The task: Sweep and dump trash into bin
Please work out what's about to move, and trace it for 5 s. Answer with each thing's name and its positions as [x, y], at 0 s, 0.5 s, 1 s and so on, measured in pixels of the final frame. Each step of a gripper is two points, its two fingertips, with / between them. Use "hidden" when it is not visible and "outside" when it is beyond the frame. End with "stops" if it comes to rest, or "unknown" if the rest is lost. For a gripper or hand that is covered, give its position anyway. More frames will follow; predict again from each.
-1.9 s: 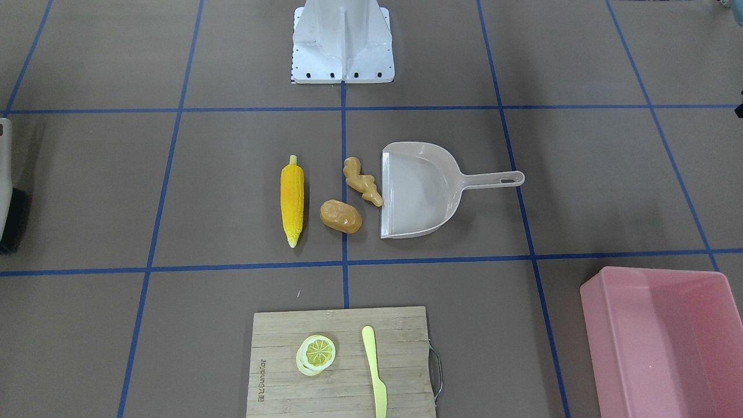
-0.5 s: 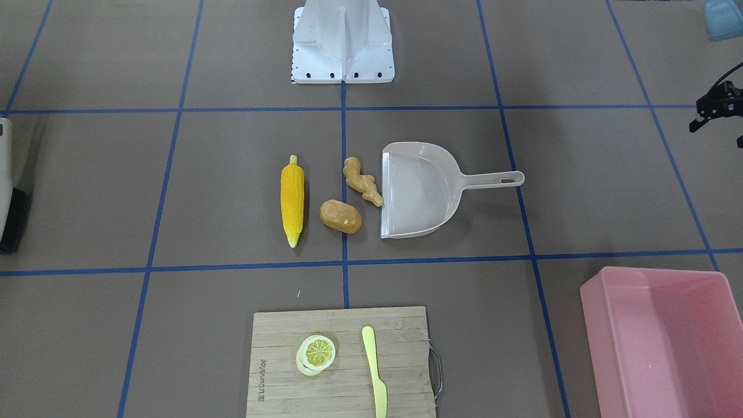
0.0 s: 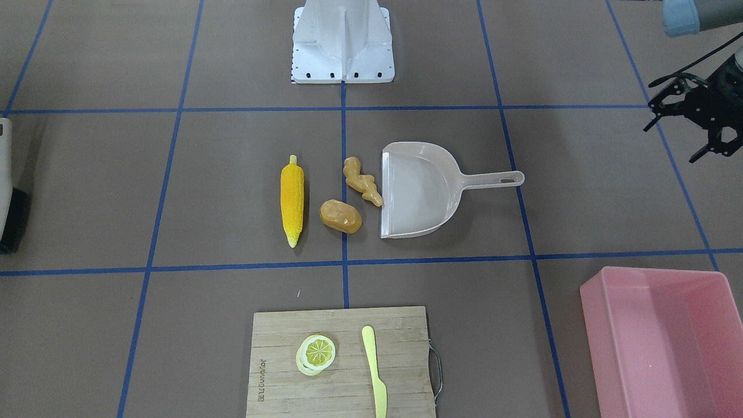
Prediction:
robot's left gripper: [689, 159]/[647, 131] [623, 168]/[592, 134] [595, 169]/[566, 134] [586, 168]/[558, 133] [564, 173]/[539, 138] [520, 183]/[505, 149] [517, 184]/[505, 150] [512, 184]/[500, 151] [509, 192]/[497, 159] [506, 199]/[495, 165] [506, 200]/[495, 167]
robot's right gripper: outside outside [22, 157]/outside [31, 136]/outside [38, 136]/outside [32, 136]/outside [26, 142]/outside [20, 153]/outside [16, 158]/outside [12, 163]/outside [2, 170]/outside

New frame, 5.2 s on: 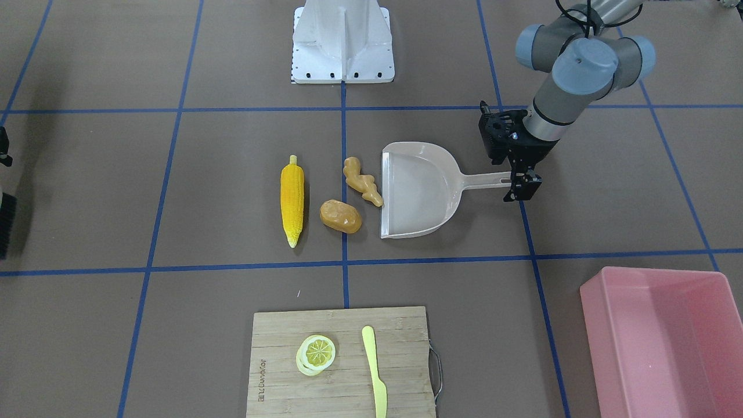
yellow corn cob: [293, 202] [293, 202] [293, 202] [293, 202] [293, 202] [293, 202] [298, 202] [317, 200] [337, 198] [363, 194] [386, 187]
tan ginger root: [361, 182] [361, 182] [361, 182] [361, 182] [361, 182] [361, 182] [361, 182] [361, 182] [364, 182] [388, 177] [409, 175]
brown potato: [340, 216] [340, 216] [340, 216] [340, 216] [340, 216] [340, 216] [343, 216] [351, 216] [361, 217] [388, 218] [410, 214]
white brush with black bristles: [0, 203] [40, 220] [85, 234] [165, 222] [209, 209] [240, 197] [270, 189] [294, 191] [318, 193] [345, 188] [366, 178]
robot's left gripper: [507, 200]/[496, 166] [508, 200]/[497, 167] [508, 200]/[497, 167] [508, 200]/[497, 167] [508, 199]/[497, 165] [511, 198]/[499, 164] [514, 197]/[502, 164] [515, 197]/[503, 164] [516, 197]/[504, 164] [520, 193]/[508, 159] [521, 192]/[510, 159]
robot's right gripper: [0, 173]/outside [18, 183]/[3, 186] [94, 188]/[78, 190] [178, 181]/[164, 182] [227, 178]/[215, 179] [255, 161]/[243, 161] [273, 152]/[262, 153] [295, 159]/[284, 161] [321, 161]/[310, 163] [348, 157]/[337, 159] [374, 149]/[364, 152]

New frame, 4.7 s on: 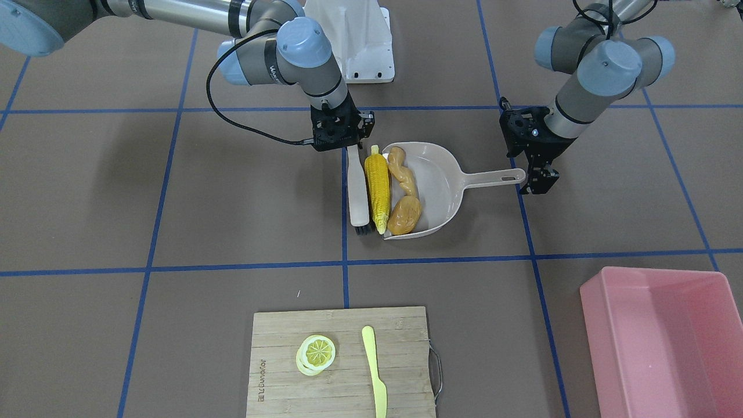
yellow corn cob: [377, 189] [395, 185] [413, 181] [416, 180] [406, 182] [402, 188] [400, 196] [401, 202] [400, 199] [401, 200] [406, 208]
tan ginger root: [402, 173] [416, 177] [431, 182] [436, 181] [434, 178] [432, 181] [430, 188] stops
brown potato: [404, 215] [416, 213] [428, 211] [433, 210] [434, 210] [435, 214] [436, 219] [437, 223] [434, 221] [436, 221] [444, 224]
white brush with black bristles: [358, 181] [375, 174] [392, 167] [394, 163] [383, 163] [349, 162] [303, 161] [253, 164] [191, 182] [128, 193] [64, 187]
robot's left gripper: [521, 193]/[509, 159] [521, 193]/[509, 159] [520, 194]/[508, 160] [519, 194]/[507, 161] [517, 199]/[505, 165] [512, 201]/[500, 169] [504, 192]/[500, 180] [502, 186]/[501, 185] [501, 185]/[500, 184] [497, 180]/[497, 179] [502, 175]/[501, 174]
robot's right gripper: [360, 151]/[350, 153] [385, 146]/[375, 149] [407, 134]/[397, 136] [407, 132]/[397, 135] [394, 129]/[384, 131] [385, 129]/[374, 130] [350, 120]/[339, 121] [277, 118]/[265, 119] [230, 136]/[216, 136] [157, 148]/[143, 148] [90, 141]/[75, 142]

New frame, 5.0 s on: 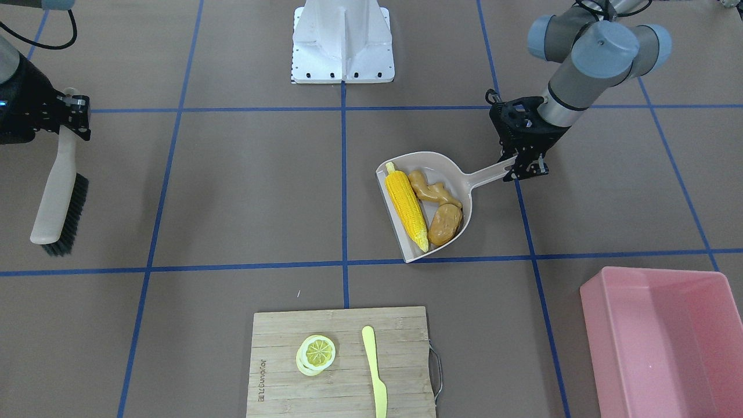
yellow corn cob: [406, 208] [410, 210] [413, 213] [418, 215] [521, 246] [624, 276] [690, 309] [672, 349] [653, 389] [641, 417] [641, 417]
tan ginger root: [433, 190] [435, 192] [438, 193] [441, 194] [531, 216] [621, 239] [679, 261] [664, 282] [648, 303] [637, 314] [637, 304]
brown potato: [445, 224] [449, 226] [454, 227] [460, 229] [561, 247] [663, 264] [727, 282] [705, 302] [684, 322] [669, 336] [669, 336]
beige dustpan: [432, 202] [435, 204] [438, 206] [443, 208] [540, 230] [637, 253] [705, 269] [706, 270] [707, 271] [687, 266] [620, 246]
white brush with black bristles: [62, 187] [49, 189] [37, 192] [24, 194] stops
robot's left gripper: [502, 175]/[501, 174] [505, 173]/[504, 172] [503, 170]/[503, 169] [511, 170]/[510, 169] [584, 189]/[582, 188] [701, 188]/[699, 187] outside outside outside outside [666, 177]/[665, 176]
robot's right gripper: [88, 141]/[73, 142] [56, 140]/[42, 141] [49, 148]/[36, 149] [43, 155]/[30, 156] [35, 158]/[22, 159] [32, 160]/[19, 161] [32, 161]/[20, 162] [33, 161]/[21, 162] [35, 161]/[21, 162] [47, 157]/[5, 162] [39, 167]/outside

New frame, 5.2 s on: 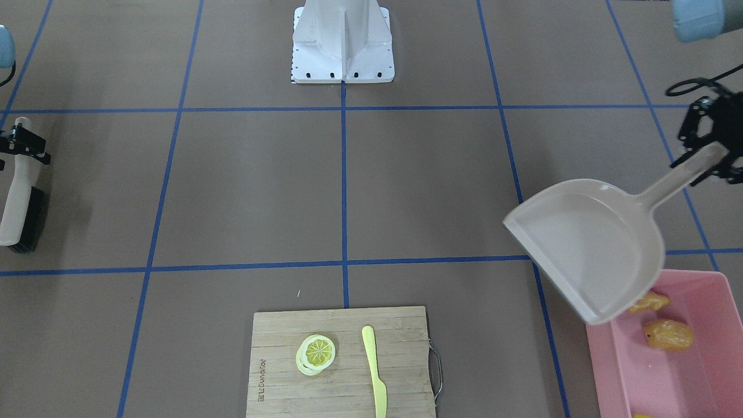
beige dustpan: [599, 240] [524, 215] [450, 190] [416, 180] stops
robot's left gripper: [609, 177]/[608, 176] [511, 167]/[510, 166] [490, 170]/[490, 169] [480, 169]/[480, 168] [477, 176]/[476, 163] [515, 195]/[506, 156] [692, 210]/[647, 179] outside/[732, 190] outside outside outside
robot's right gripper: [22, 171]/outside outside outside outside outside outside outside outside outside stops

